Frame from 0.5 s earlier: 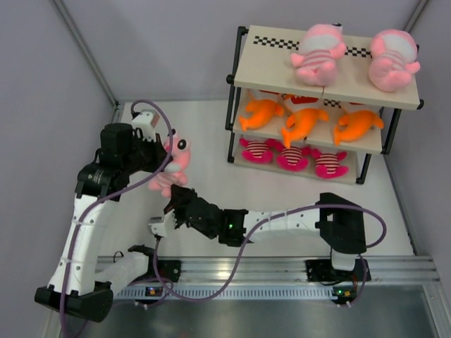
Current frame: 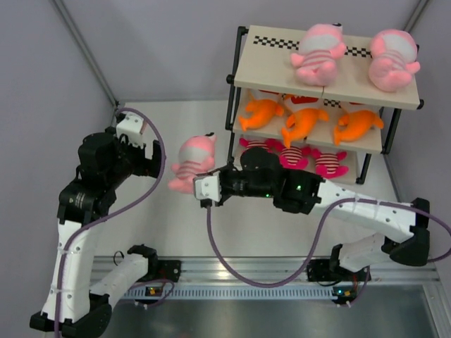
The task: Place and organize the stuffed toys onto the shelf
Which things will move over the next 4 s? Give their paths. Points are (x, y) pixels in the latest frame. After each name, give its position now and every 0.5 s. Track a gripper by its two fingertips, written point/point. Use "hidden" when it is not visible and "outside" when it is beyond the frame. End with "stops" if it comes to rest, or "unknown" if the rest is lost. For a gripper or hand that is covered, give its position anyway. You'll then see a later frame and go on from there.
pink striped plush toy: (194, 164) (221, 112) (249, 59) (261, 46) (264, 47) stops
robot's left gripper: (135, 148)/(164, 156) (95, 143)/(131, 150) (103, 147)/(138, 155) (107, 149)/(141, 158) (110, 151)/(142, 160) (126, 174)/(153, 185) (137, 195)/(161, 206) (137, 197)/(161, 208) (135, 199)/(159, 209)
robot's right gripper: (196, 179)/(196, 178) (226, 90)/(226, 89) (255, 59)/(255, 58) (261, 62)/(268, 45) (274, 65)/(295, 26) (299, 145)/(323, 108) (288, 184)/(309, 169) (296, 183)/(319, 178) (296, 180)/(320, 177)

